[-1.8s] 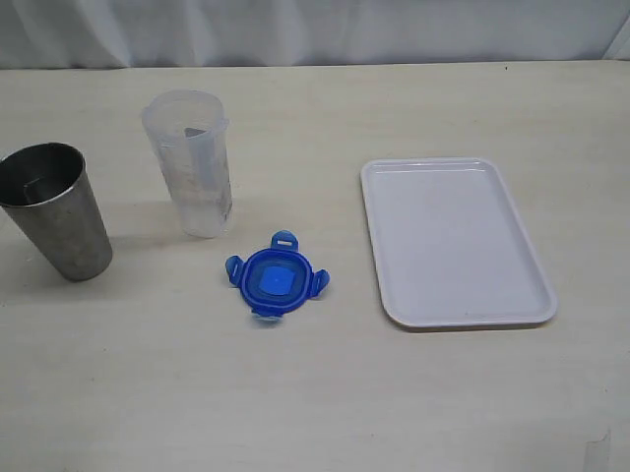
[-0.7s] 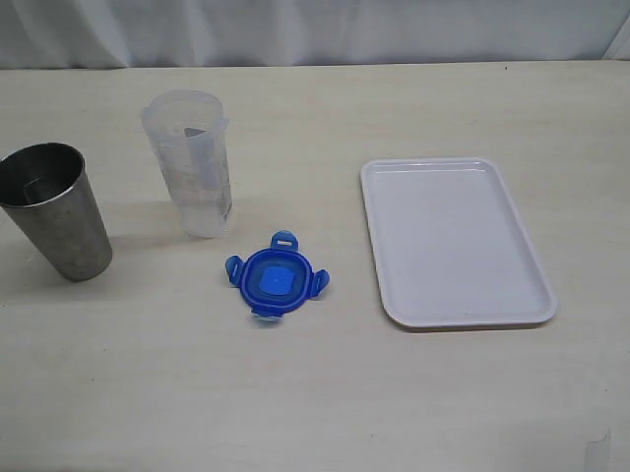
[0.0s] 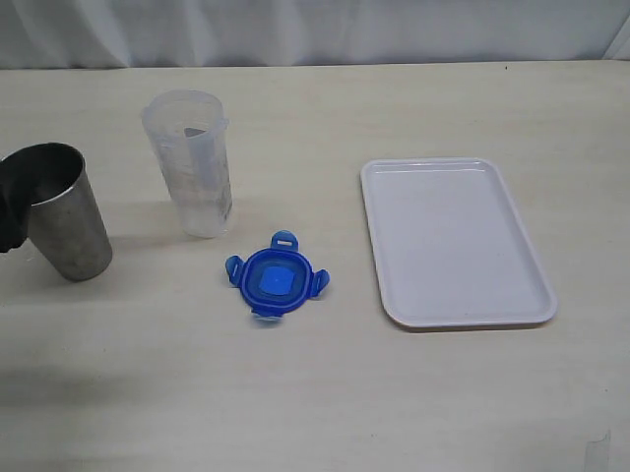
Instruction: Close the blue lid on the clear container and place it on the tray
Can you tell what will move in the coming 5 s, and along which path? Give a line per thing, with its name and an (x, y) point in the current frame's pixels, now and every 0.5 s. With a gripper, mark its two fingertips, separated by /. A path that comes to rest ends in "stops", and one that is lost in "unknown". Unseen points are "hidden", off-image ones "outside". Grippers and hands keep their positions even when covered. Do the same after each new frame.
robot's left gripper: outside/(35, 164) outside/(58, 175) outside/(62, 175) outside/(80, 198) outside/(77, 204) outside/(87, 219) (6, 211)/(95, 222) (18, 231)/(103, 238) (29, 202)/(111, 210) (31, 192)/(113, 198) (31, 192)/(112, 198)

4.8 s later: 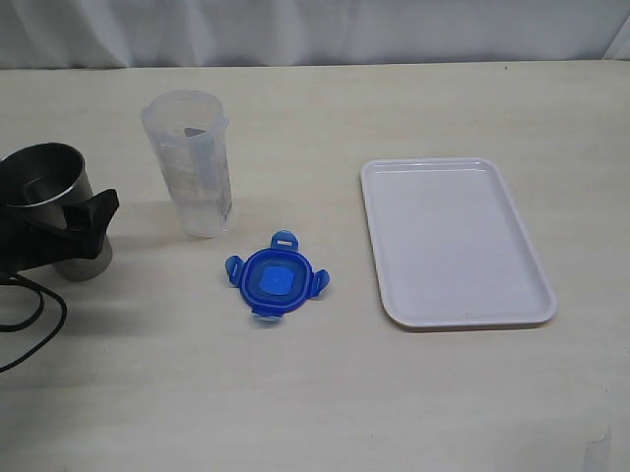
stainless steel cup: (57, 210) (59, 211) (59, 211) (61, 189) (71, 119) (103, 50) (132, 32) (143, 36) stops
robot's left gripper: (31, 192)/(113, 198) (39, 193)/(104, 198) (39, 193)/(104, 198) (41, 175)/(105, 178) (52, 112)/(115, 120) (84, 2)/(145, 16) outside/(181, 18) outside/(191, 33) outside/(195, 33) outside/(189, 34) outside/(189, 34)

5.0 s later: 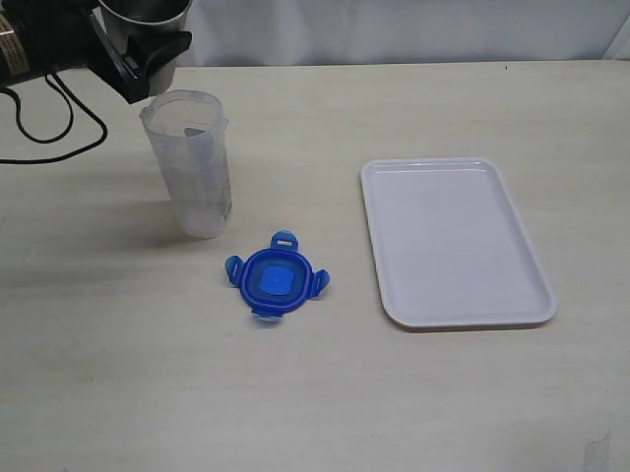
robot's left gripper: outside/(189, 34) outside/(188, 42) outside/(174, 40) outside/(179, 56) outside/(176, 62) outside/(170, 67) outside/(167, 69) outside/(165, 70) outside/(163, 70) outside/(164, 70) outside/(174, 64)

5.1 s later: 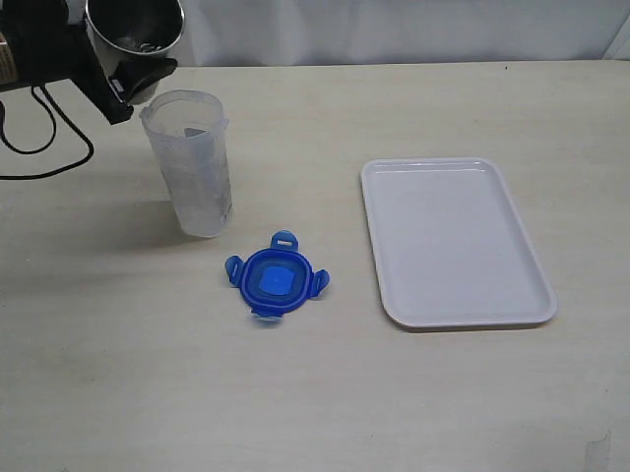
stainless steel cup: (134, 43) (99, 38) (63, 41) (51, 52) (61, 65) (70, 79) stops
robot's left gripper: outside/(174, 61) (82, 4)/(139, 17) outside (34, 36)/(92, 37) (47, 56)/(102, 57) (50, 58)/(104, 59) (50, 59)/(104, 60) (46, 63)/(114, 66) (48, 82)/(116, 85) (41, 108)/(110, 108) (9, 104)/(87, 103)

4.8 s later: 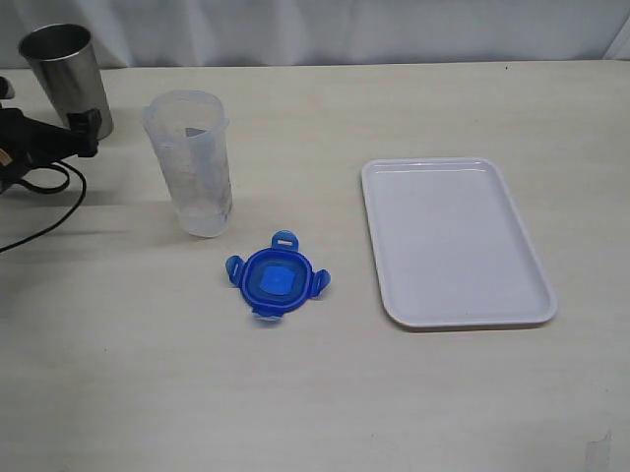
robot's left gripper: (26, 115)/(99, 114) outside/(58, 85) outside/(5, 146) (37, 219)/(124, 217) (155, 263)/(237, 289) (172, 249)/(253, 280) (185, 251)/(239, 267) (192, 244)/(244, 259) (205, 246)/(242, 254) (213, 253)/(249, 261) (215, 271)/(251, 276)

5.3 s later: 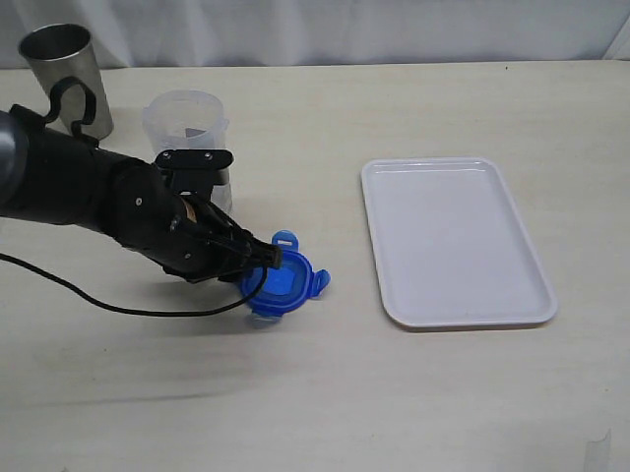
blue lid with four tabs: (277, 278) (280, 280) (280, 282) (270, 293) (244, 305) (206, 305) (168, 306) (146, 306) stops
robot's left gripper: (220, 269)/(255, 274) (232, 273)/(253, 276) (233, 278)/(248, 280) (239, 281)/(240, 281) (192, 295)/(193, 295) (96, 300)/(97, 300) (88, 302)/(105, 301) (77, 293)/(122, 292) (49, 273)/(97, 281) (70, 262)/(110, 264) (70, 296)/(108, 301)

